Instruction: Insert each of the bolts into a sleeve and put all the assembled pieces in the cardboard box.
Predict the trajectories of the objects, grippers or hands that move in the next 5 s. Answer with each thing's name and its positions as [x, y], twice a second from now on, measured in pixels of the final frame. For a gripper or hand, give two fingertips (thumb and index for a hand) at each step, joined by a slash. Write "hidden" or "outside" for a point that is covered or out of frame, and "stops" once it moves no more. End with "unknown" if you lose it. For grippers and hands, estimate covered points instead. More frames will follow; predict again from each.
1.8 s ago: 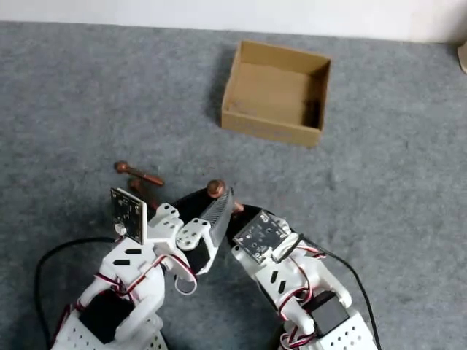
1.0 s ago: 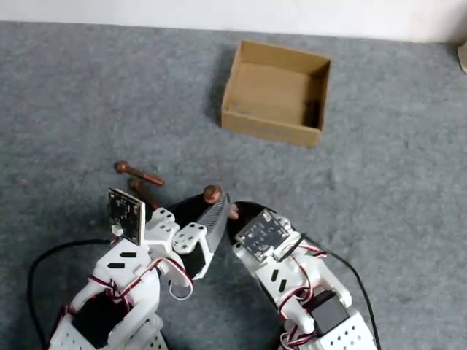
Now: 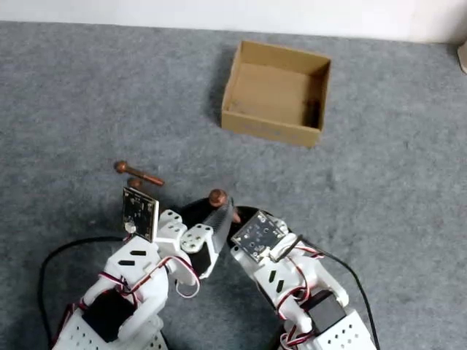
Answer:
copper bolt: [225, 206] [229, 210] [214, 187] [196, 178] [178, 169] [174, 167] [174, 167] [174, 167] [174, 167] [174, 167] [190, 179]
black sleeve: hidden hidden hidden hidden hidden [242, 252] [242, 252] [242, 252] [240, 252] [238, 248] [234, 233]
left gripper: [216, 200]/[231, 198] [220, 203]/[234, 202] [203, 176]/[217, 174] [184, 169]/[197, 165] [166, 162]/[178, 156] [162, 160]/[174, 155] [162, 160]/[174, 155] [162, 160]/[174, 155] [162, 160]/[174, 155] [162, 160]/[174, 155] [178, 170]/[191, 166]
right gripper: [225, 218]/[236, 207] [227, 219]/[238, 207] [217, 211]/[227, 198] [225, 226]/[237, 213] [233, 240]/[247, 227] [236, 247]/[251, 236] [236, 253]/[252, 240] [235, 252]/[249, 242] [234, 252]/[245, 243] [232, 250]/[242, 241] [227, 235]/[240, 226]

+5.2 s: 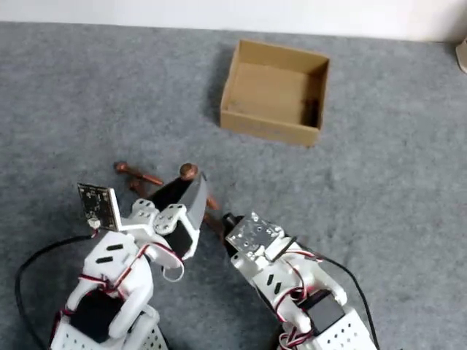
copper bolt: [200, 187] [203, 185] [207, 184] [207, 184] [207, 184] [207, 184] [213, 190] [227, 200] [234, 201] [237, 206] [251, 202]
black sleeve: [233, 225] [231, 219] [229, 213] [229, 211] [228, 209] [228, 209] [230, 210] [234, 214] [238, 210] [238, 209] [251, 204]
left gripper: [188, 176]/[203, 174] [191, 175]/[205, 172] [194, 174]/[207, 170] [194, 174]/[208, 170] [193, 174]/[207, 170] [193, 174]/[207, 170] [200, 180]/[214, 176] [214, 191]/[231, 189] [212, 189]/[245, 188] [196, 178]/[241, 172] [171, 167]/[195, 168]
right gripper: [224, 226]/[239, 217] [222, 220]/[236, 210] [220, 214]/[234, 204] [220, 213]/[233, 203] [218, 210]/[232, 199] [218, 210]/[232, 199] [220, 210]/[234, 199] [223, 212]/[237, 199] [227, 209]/[242, 195] [226, 207]/[241, 195] [241, 201]/[256, 191]

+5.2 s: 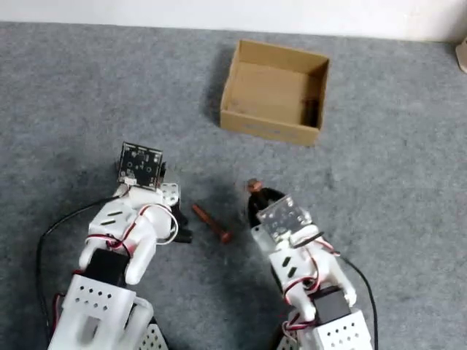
copper bolt: [260, 198] [279, 133] hidden [286, 113] [296, 111] stops
black sleeve: [260, 201] [281, 137] hidden hidden [296, 113] stops
left gripper: [162, 166]/[173, 174] [159, 170]/[171, 169] [158, 173]/[170, 173] [158, 173]/[170, 173] [151, 174]/[163, 174] [143, 173]/[157, 175] [134, 172]/[152, 176] [125, 171]/[146, 176] [145, 187]/[163, 198] [154, 198]/[173, 215] [158, 202]/[178, 220]
right gripper: [250, 198]/[266, 189] [273, 133]/[287, 125] [281, 104]/[295, 100] [278, 106]/[299, 101] [287, 79]/[311, 79] [273, 135]/[293, 131] [258, 192]/[276, 184] [244, 249]/[258, 236] stops
human hand: outside outside [358, 348]/[378, 332] [381, 349]/[390, 345] outside outside outside outside outside outside outside

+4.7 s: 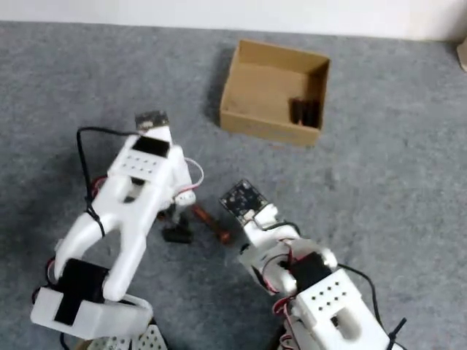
black sleeve: [177, 236] [177, 236] [177, 236] [177, 236] [177, 236] [177, 236] [177, 236] [178, 252] [179, 269] stops
black sleeve: [176, 217] [176, 215] [175, 214] [171, 209] [169, 209] [171, 209] [174, 215] [174, 214] [174, 212] [171, 229] [167, 251]
left gripper: [154, 201]/[176, 221] [160, 203]/[180, 220] [164, 204]/[182, 218] [159, 201]/[177, 213] [156, 203]/[171, 211] [160, 201]/[174, 209] [166, 206]/[180, 214] [172, 204]/[179, 216] [178, 202]/[178, 219] [183, 204]/[177, 227] [189, 206]/[177, 237]

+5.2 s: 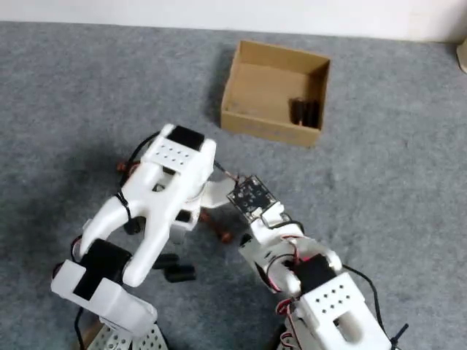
copper bolt: [212, 224] [212, 224] [214, 222] [216, 220] [216, 219] [216, 219] [216, 219] [216, 219] [217, 219] [218, 217] [219, 216]
left gripper: [191, 206]/[177, 241] [200, 207]/[188, 236] [212, 211]/[197, 241] [215, 212]/[199, 240] [216, 206]/[203, 230] [210, 199]/[202, 220] [191, 194]/[186, 216] [197, 197]/[192, 219] [210, 207]/[200, 231] [212, 207]/[204, 227] [215, 208]/[208, 223]
right gripper: [244, 239]/[260, 230] [245, 241]/[260, 231] [254, 240]/[269, 230] [255, 239]/[271, 230] [255, 237]/[271, 228] [254, 234]/[271, 226] [253, 232]/[269, 225] [279, 224]/[297, 219] [318, 207]/[340, 207] [321, 206]/[343, 207] [323, 205]/[346, 208]

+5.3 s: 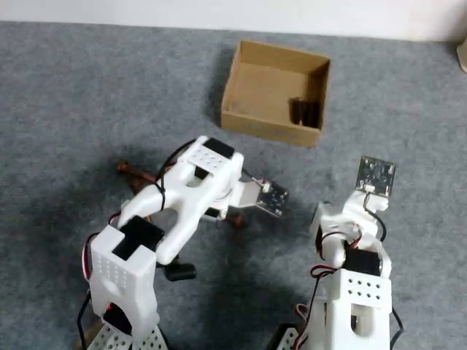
copper bolt: [220, 215] [226, 196] [219, 174] hidden hidden hidden hidden hidden hidden hidden hidden
left gripper: [216, 208]/[211, 221] [221, 190]/[219, 202] [193, 168]/[196, 179] [108, 166]/[120, 170] [59, 174]/[72, 173] [48, 182]/[61, 179] [41, 186]/[55, 183] [8, 209]/[16, 203] [0, 215]/[8, 208] stops
right gripper: [325, 205]/[348, 209] [321, 198]/[345, 202] [315, 198]/[339, 201] [290, 205]/[313, 201] [276, 212]/[298, 207] [264, 224]/[284, 216] [224, 249]/[238, 235] [183, 278]/[190, 257] [173, 281]/[178, 259] [170, 276]/[175, 255] [167, 272]/[173, 252]

